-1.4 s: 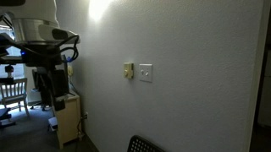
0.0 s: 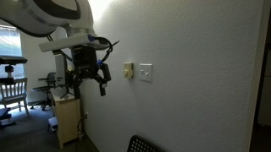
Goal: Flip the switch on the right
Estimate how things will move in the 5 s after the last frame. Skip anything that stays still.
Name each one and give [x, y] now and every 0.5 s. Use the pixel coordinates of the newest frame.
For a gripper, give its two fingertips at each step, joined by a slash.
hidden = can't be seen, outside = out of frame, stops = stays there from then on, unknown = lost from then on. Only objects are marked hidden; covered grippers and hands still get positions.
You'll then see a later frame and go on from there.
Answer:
black two-finger gripper: [103, 95]/[78, 99] [117, 91]/[92, 98] [129, 85]/[108, 94] [138, 78]/[125, 86] [139, 78]/[127, 87] [139, 81]/[128, 91] [140, 79]/[131, 90] [142, 77]/[134, 88] [144, 76]/[138, 87] [146, 77]/[139, 88] [147, 78]/[140, 88]

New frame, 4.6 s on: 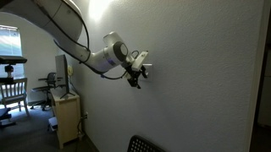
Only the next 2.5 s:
black two-finger gripper: [147, 78]/[140, 88] [147, 78]/[140, 88] [147, 75]/[140, 85] [147, 74]/[140, 84] [148, 72]/[141, 81] [148, 69]/[141, 78]

